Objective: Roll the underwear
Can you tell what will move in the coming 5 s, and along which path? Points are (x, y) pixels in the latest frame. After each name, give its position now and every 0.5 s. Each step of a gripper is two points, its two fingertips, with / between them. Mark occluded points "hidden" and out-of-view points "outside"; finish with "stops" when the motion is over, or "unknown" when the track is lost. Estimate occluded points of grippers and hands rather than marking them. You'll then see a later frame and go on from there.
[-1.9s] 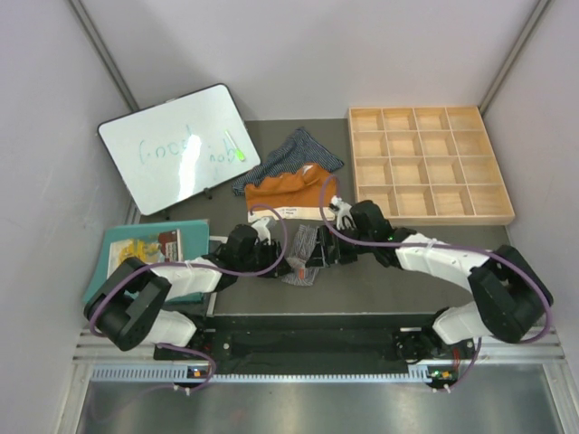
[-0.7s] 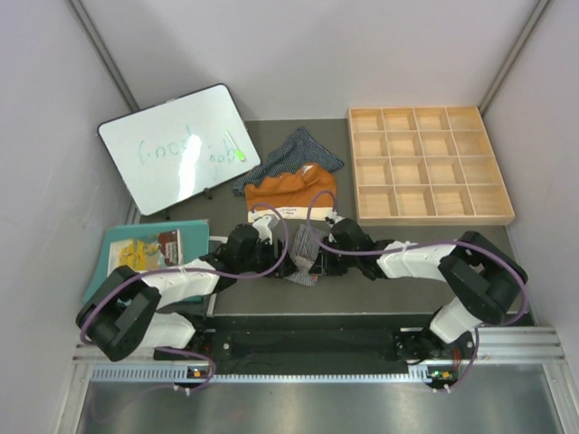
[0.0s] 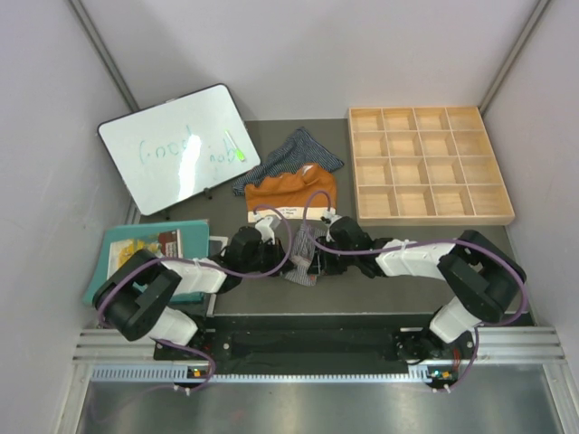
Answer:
grey striped underwear: (305, 256) (304, 259) (305, 263) (306, 266) (306, 272) (303, 280) (303, 282) (304, 281) (304, 280) stops
robot's left gripper: (295, 266)/(295, 266) (295, 271)/(295, 271) (291, 286)/(291, 286) (288, 289)/(288, 289) (283, 286)/(290, 286) (274, 277)/(285, 278) (288, 275)/(295, 278) (292, 278)/(299, 281) (293, 280)/(300, 282) (296, 278)/(296, 278) (298, 276)/(298, 276)
robot's right gripper: (309, 272)/(315, 272) (304, 278)/(324, 264) (292, 312)/(305, 287) (296, 304)/(304, 289) (297, 294)/(297, 294) (297, 299)/(297, 298) (300, 298)/(300, 298) (302, 295)/(302, 294) (305, 289)/(305, 289) (304, 281)/(312, 279) (317, 284)/(332, 282)

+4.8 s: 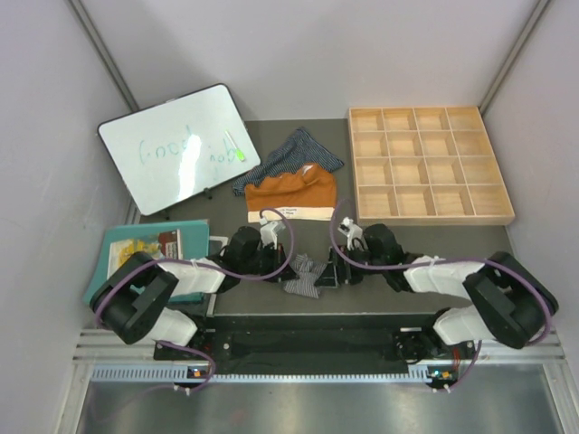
grey striped underwear: (306, 276) (306, 276) (306, 277) (306, 277) (307, 277) (308, 278) (308, 278) (308, 281) (307, 282) (314, 274) (335, 246)
robot's left gripper: (298, 277)/(298, 277) (298, 276)/(298, 276) (289, 270)/(300, 271) (285, 273)/(299, 272) (297, 276)/(297, 276) (298, 277)/(298, 277) (298, 278)/(298, 278) (298, 279)/(298, 279) (298, 279)/(298, 279) (280, 268)/(293, 263) (253, 244)/(267, 236)
robot's right gripper: (315, 283)/(330, 279) (310, 282)/(323, 281) (319, 282)/(319, 282) (318, 282)/(318, 282) (317, 280)/(321, 281) (317, 264)/(338, 258) (301, 275)/(316, 264) (295, 289)/(309, 273) (300, 287)/(306, 279) (305, 280)/(306, 279) (353, 232)/(354, 232)

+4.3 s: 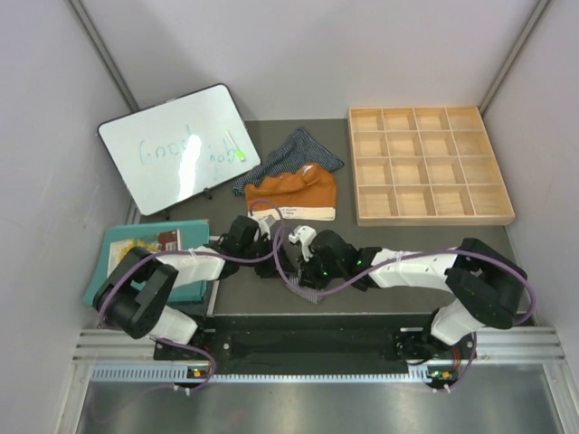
grey striped underwear: (307, 283) (328, 255) (350, 227) (371, 200) (373, 200) (374, 201) (375, 201) (376, 201) hidden hidden (376, 201)
robot's left gripper: (288, 274)/(297, 271) (256, 253)/(270, 245) (248, 229)/(262, 221) (241, 230)/(254, 221) (239, 230)/(253, 222) (238, 230)/(252, 222) (234, 229)/(249, 221) (241, 220)/(253, 213) (244, 217)/(254, 212) (251, 213)/(251, 213) (252, 223)/(252, 223)
robot's right gripper: (303, 281)/(303, 280) (333, 260)/(334, 259) (367, 197)/(369, 197) (371, 194)/(372, 194) (372, 196)/(373, 196) (368, 199)/(376, 200) (366, 198)/(390, 200) (369, 180)/(393, 182) (367, 193)/(391, 194) (334, 208)/(356, 208) (321, 206)/(340, 205)

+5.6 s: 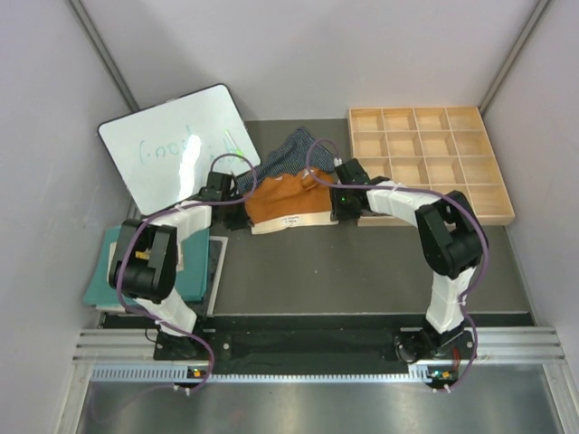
orange underwear with white waistband: (291, 201) (293, 212) (304, 244) (298, 247) (292, 250) (286, 251) (283, 253) stops
robot's left gripper: (252, 225)/(252, 225) (251, 237)/(251, 237) (259, 268)/(261, 268) (236, 242)/(260, 237) (224, 241)/(248, 236) (224, 242)/(248, 237) (224, 242)/(248, 237) (225, 243)/(248, 238) (235, 250)/(253, 244) (251, 253)/(264, 249) (256, 255)/(267, 252)
robot's right gripper: (332, 219)/(340, 219) (339, 236)/(339, 236) (352, 266)/(352, 266) (347, 265)/(347, 265) (290, 267)/(290, 267) (277, 276)/(277, 276) (269, 282)/(269, 282) (262, 282)/(262, 281) (280, 287)/(298, 276) (303, 269)/(319, 265) (300, 270)/(317, 267)

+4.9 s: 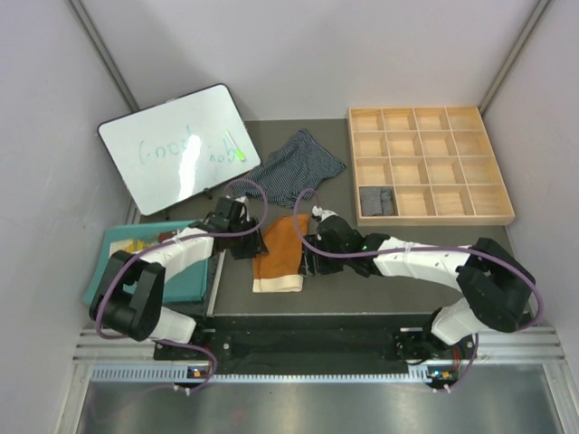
orange underwear with white waistband: (280, 255) (280, 255) (280, 255) (276, 255) (275, 255) (275, 256) (275, 256) (276, 256) (281, 257) (292, 258) (297, 259)
robot's left gripper: (256, 255)/(267, 252) (265, 255)/(265, 255) (263, 251)/(263, 251) (260, 251)/(260, 251) (246, 249)/(260, 246) (243, 272)/(259, 268) (251, 277)/(253, 277) (253, 277)/(253, 277) (257, 279)/(257, 279) (271, 279)/(273, 278) (265, 278)/(277, 275)
robot's right gripper: (300, 270)/(316, 267) (306, 272)/(323, 270) (303, 273)/(320, 272) (290, 274)/(306, 273) (285, 275)/(303, 272) (285, 274)/(305, 270) (299, 247)/(320, 246) (291, 224)/(308, 224) (298, 220)/(298, 220) (322, 223)/(336, 223) (315, 266)/(319, 266)

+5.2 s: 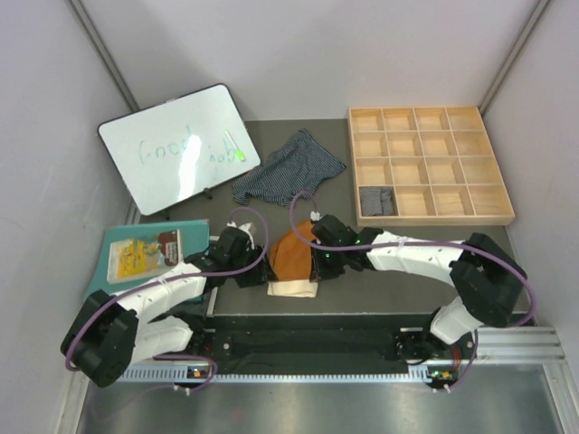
robot's left gripper: (264, 282)/(277, 279) (263, 284)/(277, 281) (271, 285)/(271, 285) (271, 284)/(271, 284) (271, 278)/(271, 278) (294, 276)/(294, 276) (308, 283)/(308, 283) (309, 284)/(309, 284) (305, 289)/(305, 289) stops
robot's right gripper: (311, 279)/(313, 279) (308, 287)/(309, 287) (307, 287)/(309, 287) (310, 285)/(317, 284) (313, 290)/(316, 290) (312, 290)/(314, 289) (313, 289)/(318, 289) (323, 288)/(336, 288) (311, 257)/(325, 259) (293, 254)/(303, 255) (301, 250)/(302, 250)

